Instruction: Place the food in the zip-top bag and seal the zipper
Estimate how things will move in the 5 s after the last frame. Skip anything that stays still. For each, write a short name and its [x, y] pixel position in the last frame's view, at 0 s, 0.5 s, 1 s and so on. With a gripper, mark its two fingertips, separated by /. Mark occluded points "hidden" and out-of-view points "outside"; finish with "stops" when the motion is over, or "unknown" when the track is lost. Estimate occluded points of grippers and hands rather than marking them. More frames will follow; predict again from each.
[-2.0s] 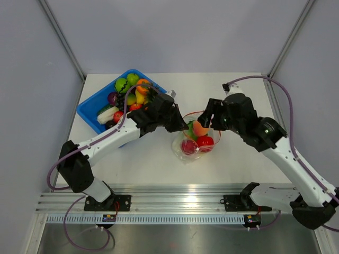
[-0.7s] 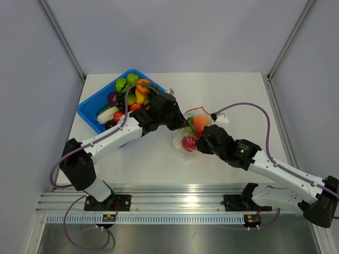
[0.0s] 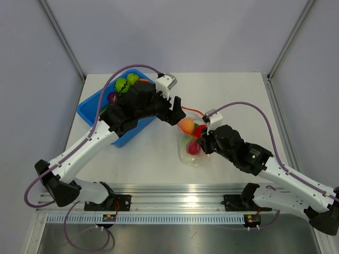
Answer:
clear zip-top bag with orange zipper: [194, 137] [194, 139] [193, 141] [194, 141] [194, 135] [180, 136] [183, 142] [182, 142] [181, 141] [178, 144] [177, 144]
orange peach: [186, 126] [186, 128] [187, 127] [190, 127] hidden [170, 140] [166, 141] [166, 141] [166, 141] [167, 144] [167, 144]
bright red pepper: [202, 132] [200, 133] [199, 133] [200, 131] [195, 122] [176, 127] [182, 129] [183, 130] [183, 131] [181, 130] [178, 132]
dark red round fruit: [193, 148] [193, 150] [194, 151] [196, 147] [200, 133] [192, 130] [192, 140] [193, 142] stops
green and white cabbage: [189, 143] [189, 145] [188, 147] [188, 148] [191, 145] [186, 147] [183, 153] stops
robot's left gripper: [172, 106]/[186, 115] [184, 126]/[186, 143] [191, 132]/[190, 145] [192, 135]/[192, 135] [193, 125]/[193, 125] [190, 129]/[190, 129] [186, 139]/[186, 139] [186, 142]/[186, 142] [187, 143]/[187, 143] [181, 124]/[190, 141] [192, 117]/[195, 134]
robot's right gripper: [198, 139]/[199, 139] [197, 143]/[198, 142] [198, 143]/[199, 142] [200, 138]/[206, 135] [204, 122]/[216, 117] [201, 133]/[216, 124] [192, 134]/[203, 125] [194, 132]/[200, 126] [195, 130]/[195, 130] stops

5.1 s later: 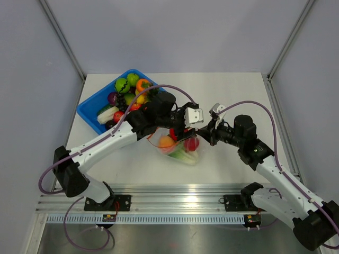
robot's left gripper: [195, 120]/[197, 136] [196, 129]/[196, 135] [198, 131]/[198, 132] [199, 131]/[199, 132] [193, 130]/[193, 131] [179, 137]/[179, 138] [178, 138]/[178, 138] [178, 137]/[178, 138] [179, 137]/[179, 137] [182, 132]/[182, 132] [181, 129]/[181, 130]
robot's right gripper: [197, 131]/[197, 131] [197, 131]/[197, 131] [197, 131]/[197, 131] [202, 129]/[202, 129] [206, 125]/[206, 125] [214, 121]/[214, 121] [200, 131]/[208, 124] [193, 140]/[199, 131] [190, 131]/[190, 131] [196, 125]/[196, 125] [199, 122]/[199, 122]

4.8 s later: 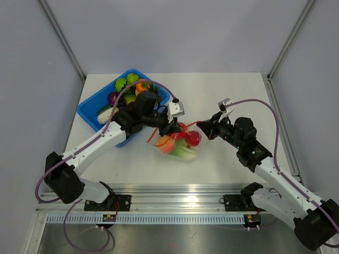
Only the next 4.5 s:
clear zip-top bag with orange zipper: [176, 141] [177, 141] [178, 141] [180, 141] [182, 140] [182, 139] [187, 135] [194, 126] [196, 114] [196, 116]
orange peach: [166, 144] [166, 143] [166, 143] [167, 141] [167, 139] [168, 139] [173, 133] [179, 124] [180, 117] [181, 117]
bright red pepper: [179, 131] [180, 131] [180, 131] [182, 131] [182, 130] [183, 130] [189, 125] [193, 119] [192, 114] [191, 120]
dark red round fruit: [193, 138] [194, 138] [195, 139] [196, 138] [197, 137] [198, 137] [203, 134] [207, 127] [206, 118] [205, 124]
green and white cabbage: [183, 150] [183, 150] [183, 151] [184, 150] [184, 149] [185, 148] [188, 145] [194, 133] [199, 114] [197, 109]
robot's left gripper: [181, 130]/[182, 130] [177, 130]/[177, 131] [173, 133]/[173, 133] [167, 135]/[167, 136] [158, 137]/[158, 137] [153, 140]/[153, 140] [154, 138]/[154, 138] [179, 100]/[179, 101] [171, 78]/[184, 88] [134, 101]/[152, 108]
robot's right gripper: [199, 122]/[199, 122] [201, 121]/[201, 121] [202, 122]/[202, 122] [204, 121]/[204, 121] [205, 120]/[205, 120] [205, 119]/[205, 119] [207, 119]/[207, 119] [223, 97]/[223, 97] [223, 85]/[245, 84] [231, 113]/[251, 118]

